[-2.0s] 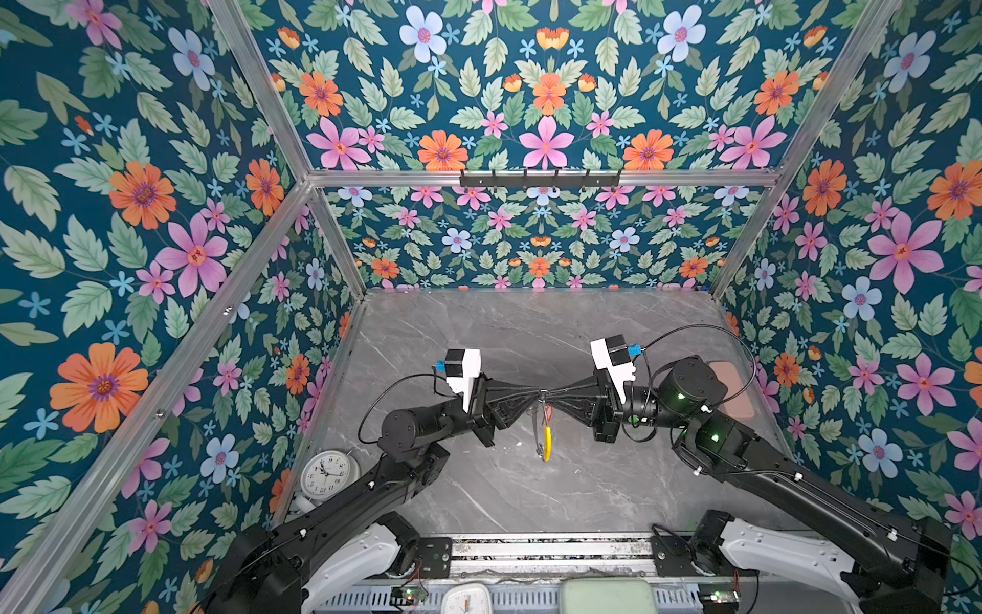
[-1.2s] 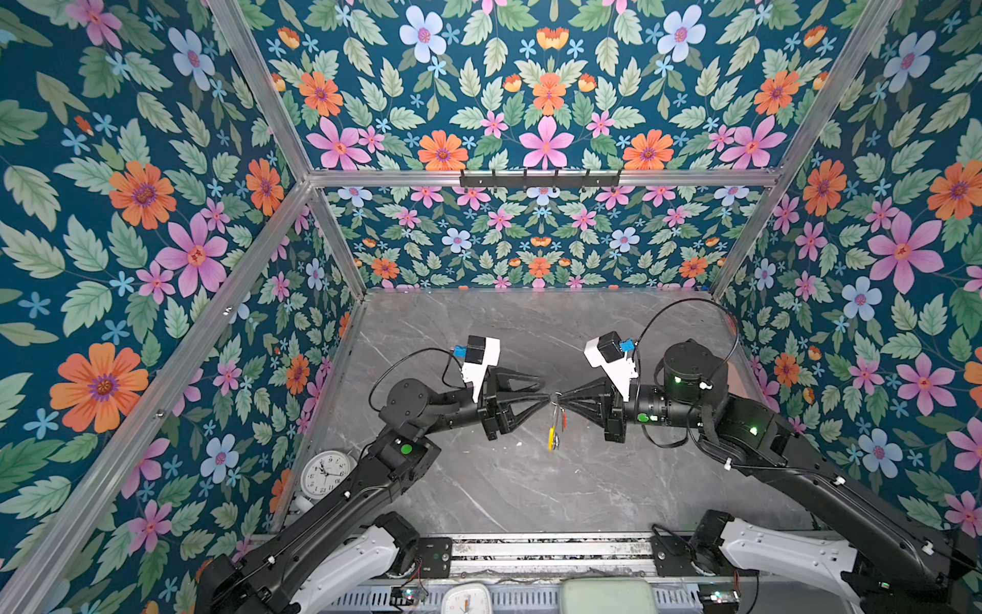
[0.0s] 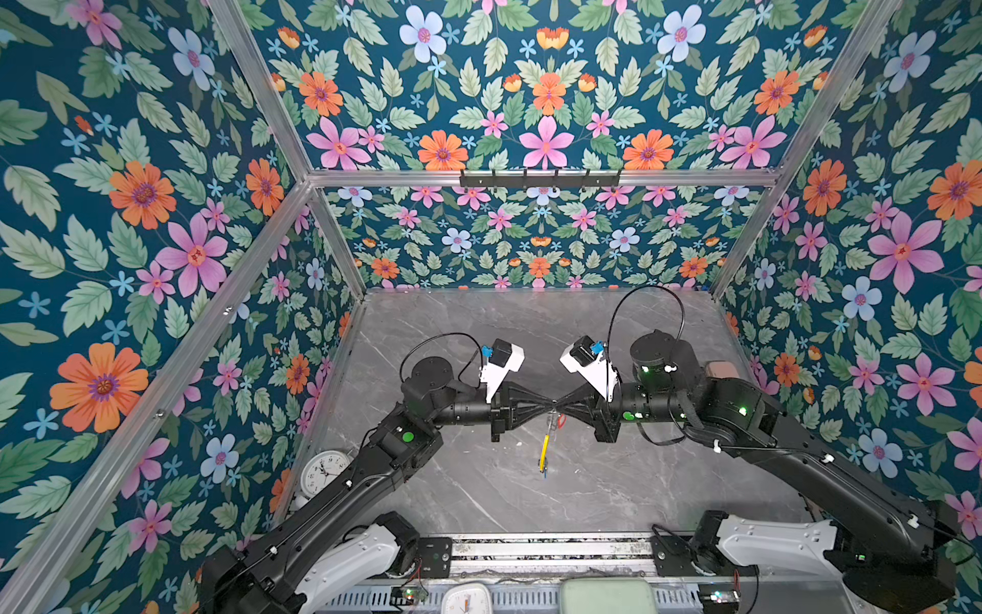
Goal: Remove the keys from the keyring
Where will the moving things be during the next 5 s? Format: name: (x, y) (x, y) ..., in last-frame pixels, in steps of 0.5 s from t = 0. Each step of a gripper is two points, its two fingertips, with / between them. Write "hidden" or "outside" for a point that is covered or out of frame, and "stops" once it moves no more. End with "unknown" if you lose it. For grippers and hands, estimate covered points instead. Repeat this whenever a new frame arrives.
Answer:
key with blue tag: (545, 470) (542, 465) (535, 444) (538, 463) (532, 451) (533, 447) (540, 450) (535, 463) stops
robot's left gripper: (554, 405)/(554, 406) (549, 408)/(549, 408) (542, 404)/(542, 404) (538, 399)/(538, 399) (538, 396)/(538, 396) (538, 393)/(539, 399) (535, 387)/(537, 401) (544, 398)/(547, 409) (547, 408)/(548, 411) stops

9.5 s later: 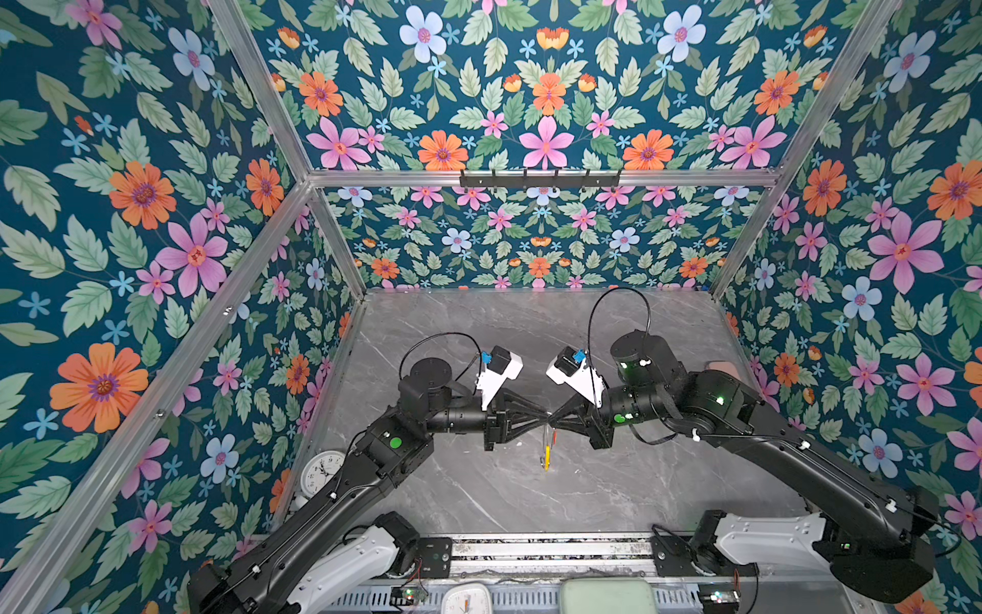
robot's right gripper: (551, 422)/(551, 421) (549, 421)/(550, 419) (556, 413)/(561, 396) (547, 407)/(551, 387) (541, 417)/(542, 405) (544, 414)/(544, 411) (546, 413)/(546, 412) stops

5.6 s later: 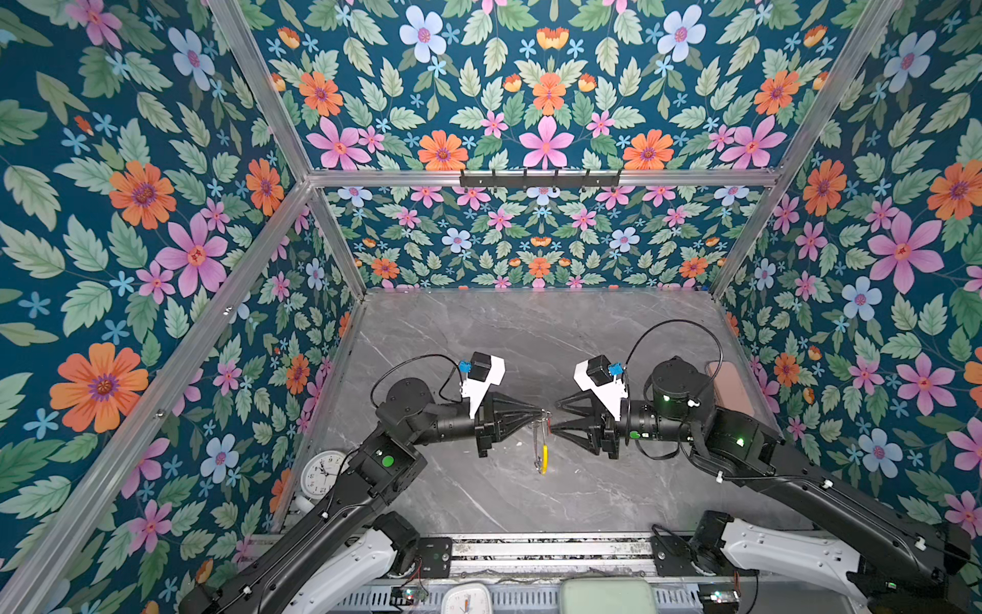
large metal keyring with yellow sleeve: (540, 442) (537, 434) (535, 430) (538, 423) (541, 430) (536, 431) (530, 430) (525, 428) (525, 434) (520, 434) (519, 428)
key with red tag: (546, 428) (542, 416) (540, 414) (543, 414) (545, 414) (549, 413) (561, 406) (569, 427) (568, 453) (563, 448) (562, 445)
key with blue tag: (539, 465) (534, 457) (529, 448) (537, 439) (545, 457) (539, 456) (530, 449) (525, 444) (528, 451) (520, 452) (520, 446)
robot's left gripper: (541, 411)/(541, 411) (539, 402)/(539, 403) (539, 402)/(539, 402) (538, 398)/(538, 398) (537, 395)/(537, 395) (538, 397)/(538, 398) (527, 403)/(527, 404) stops
robot's right gripper: (550, 428)/(556, 407) (541, 420)/(546, 405) (540, 413)/(543, 404) (541, 412)/(541, 411) (540, 417)/(541, 417) (544, 419)/(544, 419) (563, 398)/(563, 397) (569, 424)/(569, 423) (567, 450)/(567, 450) (565, 442)/(578, 439) (572, 407)/(586, 401)

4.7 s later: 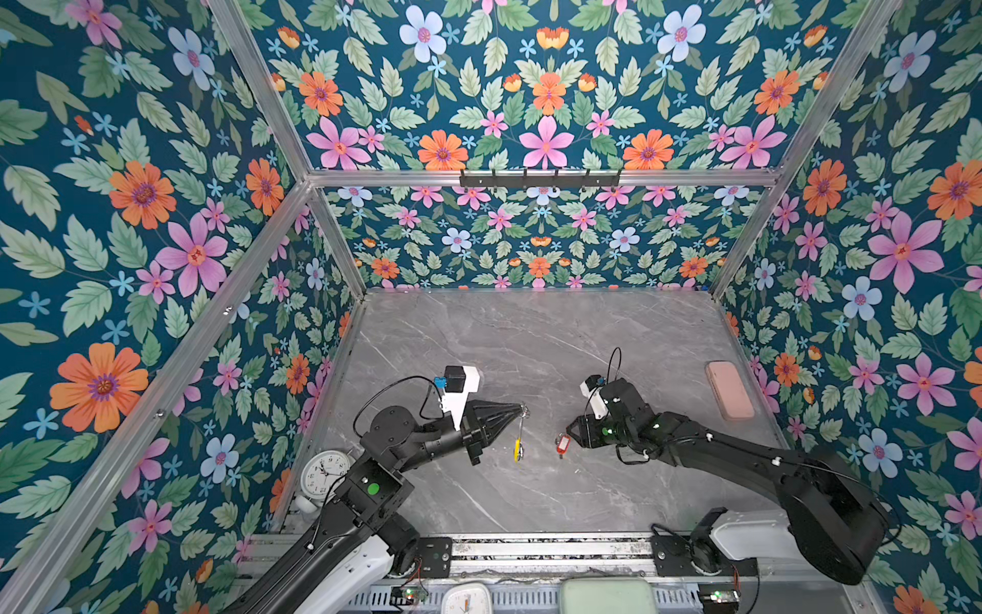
large metal keyring with yellow sleeve: (519, 434) (520, 423) (521, 414) (532, 407) (542, 409) (543, 425) (542, 425) (534, 398) stops
key with blue tag: (520, 453) (520, 441) hidden hidden (551, 432) (554, 450) (554, 450) (548, 420) (540, 408) (532, 407) hidden
robot's left gripper: (521, 408)/(521, 409) (521, 396)/(521, 397) (517, 388)/(518, 388) (517, 387)/(517, 387) (514, 397)/(524, 413) (526, 408)/(533, 422) (534, 413)/(534, 413) (520, 382)/(520, 383) (519, 369)/(520, 370) (533, 382)/(534, 383) (543, 386)/(544, 387)
robot's right gripper: (568, 431)/(583, 428) (562, 411)/(574, 397) (517, 434)/(533, 406) (526, 409)/(529, 405) (557, 406)/(558, 404) (552, 427)/(552, 425) (547, 420)/(547, 415) (566, 397)/(573, 382) (559, 395)/(569, 378) (550, 358)/(566, 356) (544, 364)/(559, 371)

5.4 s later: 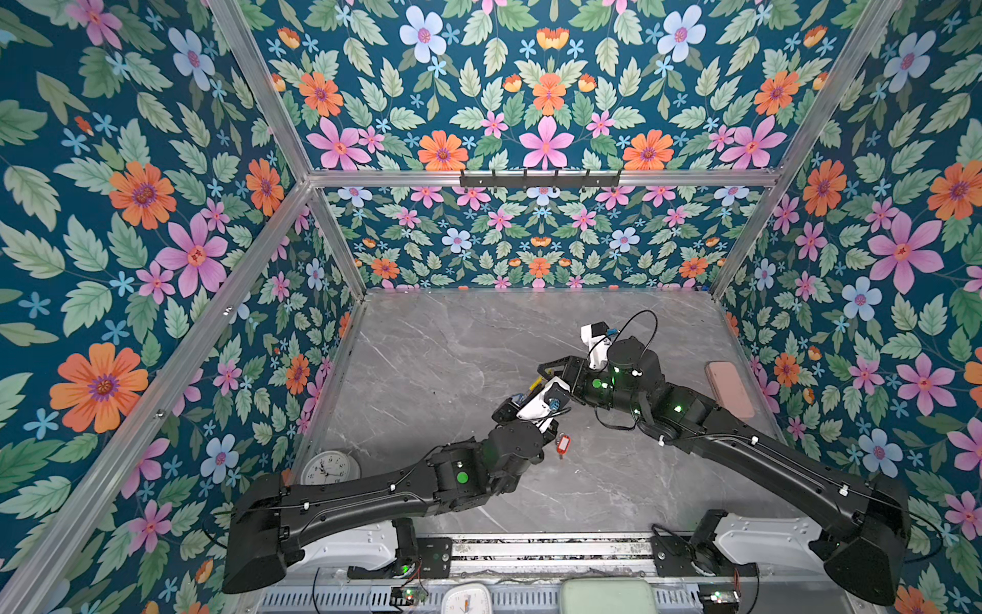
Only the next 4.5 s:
large metal keyring with yellow sleeve: (542, 394) (545, 393) (543, 383) (547, 378) (554, 375) (554, 371) (550, 376) (545, 381) (541, 393) (543, 408)
key with blue tag: (519, 398) (521, 395) (509, 383) (511, 382) (517, 384) (517, 379) (520, 383) (526, 387) (527, 408) (513, 441)
robot's left gripper: (543, 388)/(544, 389) (547, 384)/(548, 385) (547, 381)/(555, 387) (519, 376)/(537, 387) (476, 372)/(491, 375) (505, 376)/(514, 379) (515, 378)/(520, 380) (537, 375)/(543, 378) (517, 366)/(530, 374) (517, 384)/(528, 394)
robot's right gripper: (540, 369)/(549, 375) (543, 371)/(554, 380) (548, 373)/(549, 373) (572, 362)/(572, 363) (570, 366)/(571, 366) (571, 363)/(571, 363) (568, 363)/(568, 363) (558, 372)/(558, 372) (559, 369)/(559, 369) (558, 398)/(558, 398)

